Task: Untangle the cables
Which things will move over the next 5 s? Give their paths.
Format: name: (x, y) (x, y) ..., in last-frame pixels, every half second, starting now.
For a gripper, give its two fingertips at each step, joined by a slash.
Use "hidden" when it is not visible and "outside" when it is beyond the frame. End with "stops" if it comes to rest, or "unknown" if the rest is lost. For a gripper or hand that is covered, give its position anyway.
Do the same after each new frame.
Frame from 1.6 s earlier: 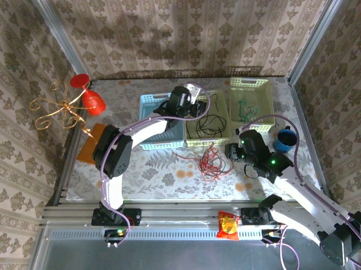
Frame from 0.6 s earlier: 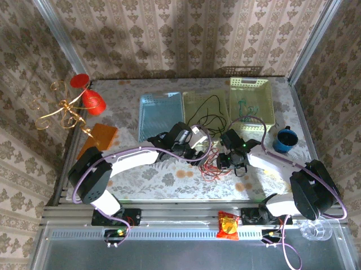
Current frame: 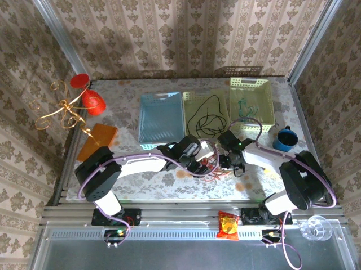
short red cable: (205, 160) (205, 159) (204, 158) (203, 158) (201, 157) (199, 158) (199, 159) (198, 160) (197, 161) stops
red cable: (212, 165) (210, 164) (208, 163) (207, 163) (206, 163) (205, 164) (205, 164) stops
orange-red cable: (214, 168) (213, 167) (211, 166) (209, 166) (208, 166) (207, 167) stops
black cable: (215, 163) (233, 153) (250, 143) (242, 128) (228, 111) (221, 112) (215, 117) (209, 122) stops
robot's left gripper: (199, 156)/(207, 169) (198, 162)/(199, 163) (192, 159)/(192, 159) (190, 160)/(190, 160) (188, 159)/(188, 159) (188, 158)/(188, 158) (183, 155)/(191, 162) (180, 162)/(188, 170) (185, 162)/(192, 169) (180, 169)/(187, 176) (182, 170)/(189, 177)
robot's right gripper: (224, 167)/(228, 167) (228, 156)/(229, 156) (272, 142)/(273, 142) (291, 131)/(292, 131) (241, 105)/(242, 105) (213, 117)/(220, 118) (205, 151)/(212, 149) (205, 160)/(211, 159) (207, 158)/(214, 156) (208, 156)/(215, 154) (208, 154)/(215, 153)

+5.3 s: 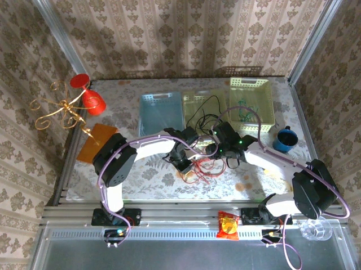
short red cable: (198, 167) (197, 170) (185, 151) (181, 139) (185, 141) (189, 144) (188, 144) (187, 144) (184, 142) (166, 129) (132, 113)
red cable: (205, 169) (204, 177) (196, 167) (193, 162) (194, 164) stops
orange-red cable: (205, 172) (207, 178) (203, 173) (203, 170) (205, 172) (208, 174) (210, 174) (211, 174) (213, 173) (215, 175) (216, 176)
robot's left gripper: (185, 172)/(186, 172) (182, 164)/(182, 164) (179, 138)/(180, 138) (171, 116)/(171, 116) (183, 124)/(183, 124) (184, 123)/(184, 123) (184, 125)/(184, 125) (181, 123)/(181, 123) (182, 125)/(182, 125) (153, 106)/(153, 106) (95, 81)/(96, 82)
robot's right gripper: (209, 152)/(216, 150) (207, 163)/(214, 161) (214, 165)/(221, 163) (219, 164)/(226, 163) (218, 156)/(225, 156) (200, 161)/(207, 157) (193, 162)/(199, 158) (194, 165)/(201, 162) (190, 170)/(196, 166) (196, 166)/(197, 165) (197, 165)/(198, 165)

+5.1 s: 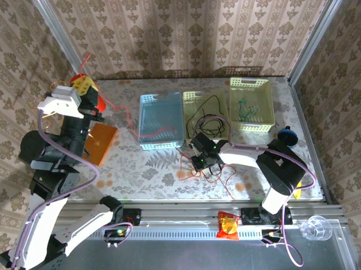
short red cable: (125, 110) (143, 110) (160, 111) (164, 113) stops
red cable: (192, 167) (193, 168) (194, 169) (194, 170) (194, 171) (195, 171) (196, 168) (187, 146) (165, 104) (160, 108) (158, 124)
orange-red cable: (216, 176) (220, 176) (224, 176) (225, 176) (226, 177) (226, 177) (227, 177) (229, 176) stops
robot's left gripper: (89, 78)/(89, 78) (116, 56)/(116, 56) (147, 79)/(147, 79) (147, 101)/(166, 109) (175, 140)/(189, 155) (173, 158)/(186, 172) (178, 164)/(179, 164) (168, 123)/(168, 123) (140, 89)/(140, 89) (142, 98)/(143, 98) (155, 108)/(174, 116)
robot's right gripper: (197, 165)/(198, 165) (199, 165)/(200, 164) (207, 166)/(208, 165) (209, 166)/(210, 166) (210, 167)/(211, 167) (210, 167)/(211, 166) (212, 167)/(213, 166) (218, 163)/(220, 163) stops

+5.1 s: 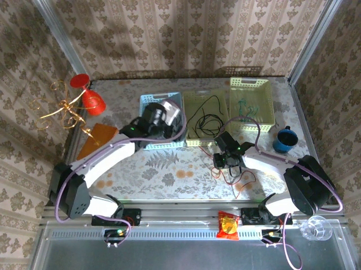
orange-red cable: (230, 176) (230, 176) (231, 176) (231, 168) (205, 122) (172, 94) (168, 108) (165, 113) (165, 116) (165, 119) (165, 120)
robot's left gripper: (167, 118)/(184, 128) (195, 147)/(206, 163) (212, 157)/(218, 167) (214, 159)/(214, 159) (188, 95)/(188, 95) (150, 85)/(150, 85) (149, 105)/(149, 105) (141, 120)/(141, 120) (136, 122)/(144, 120) (125, 116)/(146, 111) (86, 150)/(107, 140)
robot's right gripper: (217, 163)/(221, 162) (218, 162)/(225, 161) (237, 154)/(244, 156) (238, 154)/(246, 156) (239, 155)/(247, 158) (237, 156)/(245, 158) (236, 156)/(243, 158) (235, 156)/(243, 158) (235, 156)/(242, 158) (236, 156)/(243, 157) (245, 132)/(266, 136)

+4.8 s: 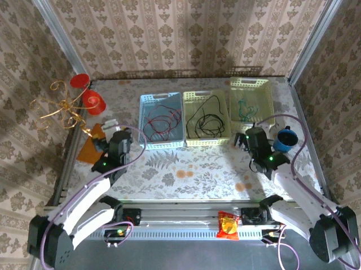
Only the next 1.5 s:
robot's left gripper: (98, 134)/(121, 127) (89, 152)/(109, 145) (96, 134)/(115, 130) (104, 131)/(123, 129)
robot's right gripper: (241, 136)/(262, 141) (243, 125)/(264, 126) (248, 126)/(268, 127) (244, 125)/(263, 125)

